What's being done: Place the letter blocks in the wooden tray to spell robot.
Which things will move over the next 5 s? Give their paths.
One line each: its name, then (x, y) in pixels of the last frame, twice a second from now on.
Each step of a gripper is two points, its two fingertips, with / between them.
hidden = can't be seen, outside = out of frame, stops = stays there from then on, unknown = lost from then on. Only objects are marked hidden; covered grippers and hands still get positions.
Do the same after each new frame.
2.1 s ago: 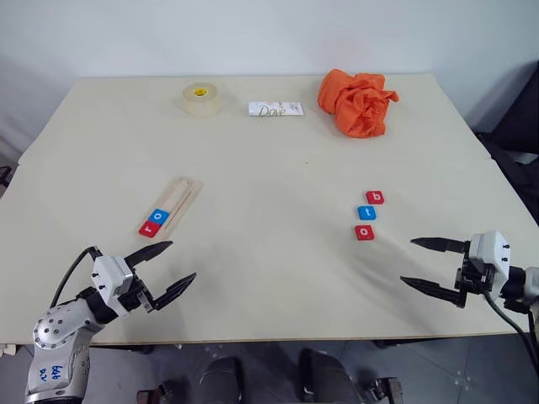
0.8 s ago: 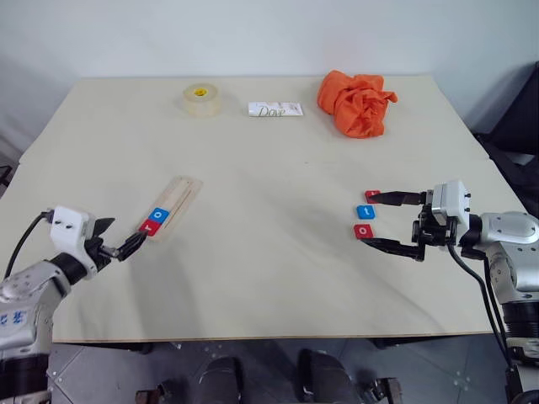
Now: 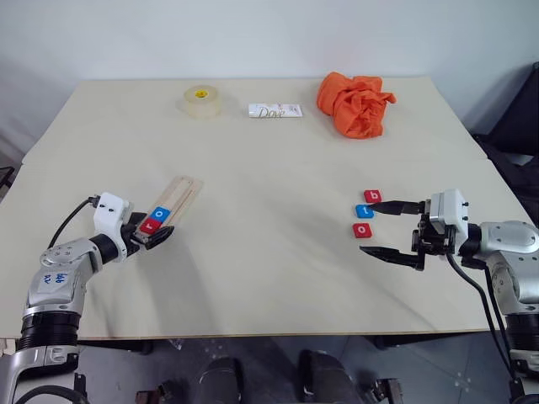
wooden tray: (171, 208) (172, 208) (174, 209) (207, 228) (272, 257) (293, 261) (300, 262) stops
red letter r block: (150, 226) (153, 226) (156, 226) (184, 244) (239, 258) (262, 257) (268, 257) stops
blue letter o block: (160, 215) (162, 214) (164, 214) (196, 233) (257, 255) (280, 257) (286, 257) stops
left gripper: (147, 215)/(174, 226) (148, 215)/(176, 226) (150, 217)/(176, 226) (183, 231)/(201, 251) (248, 244)/(249, 275) (272, 244)/(269, 276) (276, 242)/(274, 277) (255, 229)/(256, 268) (222, 239)/(224, 281) (222, 238)/(223, 280) (223, 229)/(227, 269)
right gripper: (367, 206)/(359, 247) (367, 205)/(360, 246) (367, 205)/(360, 245) (370, 201)/(360, 242) (379, 217)/(371, 258) (390, 220)/(377, 261) (392, 220)/(377, 260) (404, 214)/(383, 248) (410, 222)/(380, 240) (405, 217)/(376, 232) (391, 180)/(361, 191)

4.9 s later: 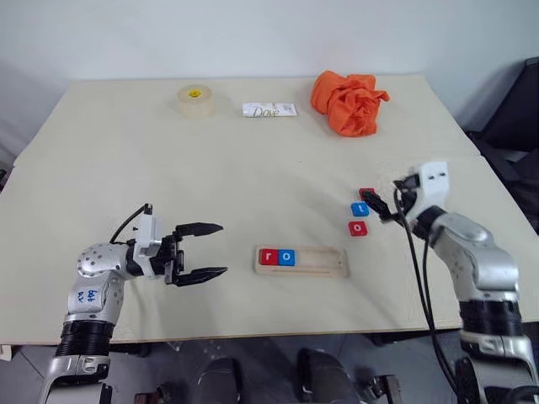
red letter b block: (367, 194) (365, 193) (364, 193) (364, 190) (373, 200) (357, 239) (382, 260) (383, 263) (385, 263) (385, 263) (371, 237)
left gripper: (223, 228)/(227, 268) (221, 231)/(227, 271) (224, 236)/(229, 277) (221, 225)/(227, 266) (221, 226)/(226, 267) (224, 222)/(229, 263) (226, 229)/(231, 268) (227, 235)/(233, 274) (228, 242)/(237, 282) (226, 242)/(237, 283) (227, 236)/(239, 274)
right gripper: (393, 182)/(363, 192) (381, 173)/(354, 189) (374, 178)/(348, 193) (365, 180)/(347, 189) (379, 190)/(360, 198) (360, 230)/(343, 239) (387, 252)/(369, 257) (400, 241)/(376, 253) (390, 242)/(388, 269) (377, 248)/(384, 274) (371, 226)/(371, 247)

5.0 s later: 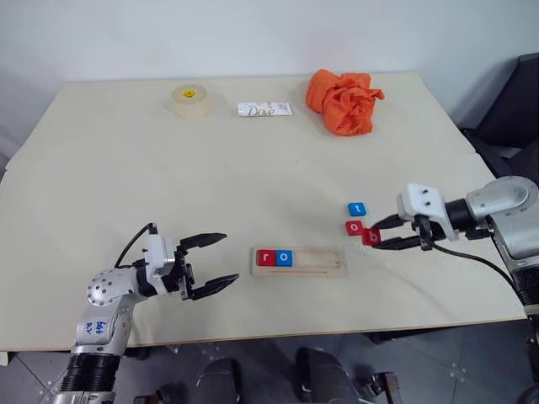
red letter b block: (371, 237) (320, 252) (307, 256) (305, 254) (303, 251) stops
right gripper: (371, 226)/(371, 247) (321, 242)/(321, 262) (307, 245)/(307, 264) (304, 241)/(304, 271) (302, 236)/(301, 278) (299, 252)/(299, 264) (299, 258)/(297, 263) (300, 251)/(298, 255) (299, 245)/(299, 248) (307, 225)/(306, 228) (310, 225)/(310, 228)

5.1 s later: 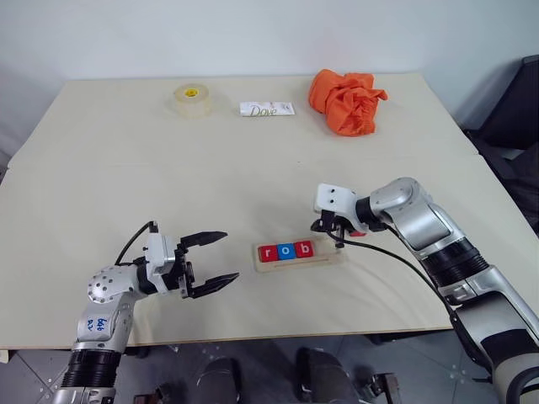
red letter o block: (357, 229) (357, 229) (360, 230) (363, 231) (359, 230) (359, 230) (360, 231) (360, 231) (377, 231) (380, 251) (381, 252)
left gripper: (227, 234)/(239, 274) (227, 231)/(239, 270) (227, 224)/(236, 263) (224, 218)/(233, 255) (229, 219)/(237, 255) (231, 226)/(239, 264) (232, 230)/(243, 267) (232, 229)/(243, 265) (232, 230)/(243, 267) stops
right gripper: (311, 226)/(310, 229) (312, 228)/(312, 231) (353, 230)/(340, 241) (403, 233)/(376, 254) (425, 251)/(392, 270) (413, 237)/(379, 252) (375, 218)/(345, 230) (371, 216)/(345, 229) (382, 221)/(365, 228) (384, 235)/(358, 247) (382, 237)/(368, 263)

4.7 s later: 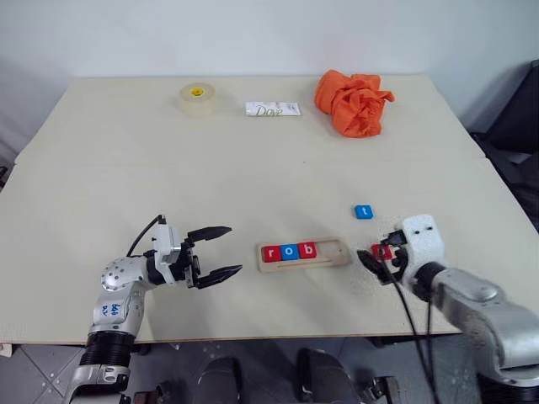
red letter o block: (382, 252) (381, 252) (378, 250) (344, 223) (328, 236) (320, 245) (319, 248) stops
left gripper: (232, 229)/(243, 266) (233, 234)/(243, 273) (231, 242)/(242, 282) (232, 231)/(245, 269) (230, 236)/(243, 274) (227, 237)/(241, 275) (226, 236)/(241, 275) (226, 234)/(241, 272) stops
right gripper: (383, 238)/(357, 250) (381, 236)/(375, 271) (373, 241)/(375, 264) (344, 214)/(343, 233) (327, 226)/(327, 246) (319, 234)/(320, 254) (316, 236)/(318, 257) (316, 230)/(318, 257) (321, 229)/(321, 239) (319, 233)/(318, 237) (320, 236)/(319, 239)

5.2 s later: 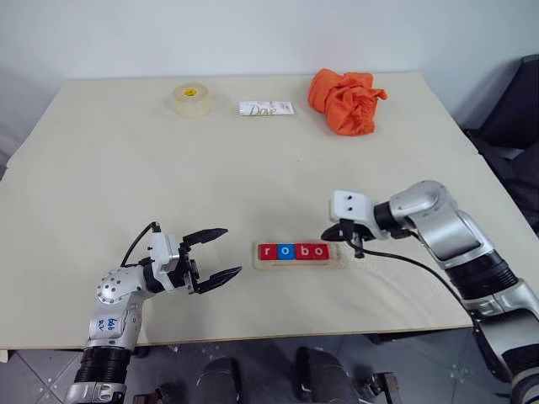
blue letter t block: hidden hidden hidden (358, 210) (359, 210) (361, 211) (363, 211) (362, 211) (360, 210) (371, 209) (367, 245)
right gripper: (322, 236)/(321, 238) (328, 237)/(327, 240) (327, 242)/(326, 245) (325, 246)/(324, 249) (372, 210)/(371, 213) (416, 232)/(387, 256) (381, 212)/(351, 223) (374, 206)/(347, 216) (367, 203)/(349, 210) (379, 203)/(361, 210) (376, 238)/(358, 245)

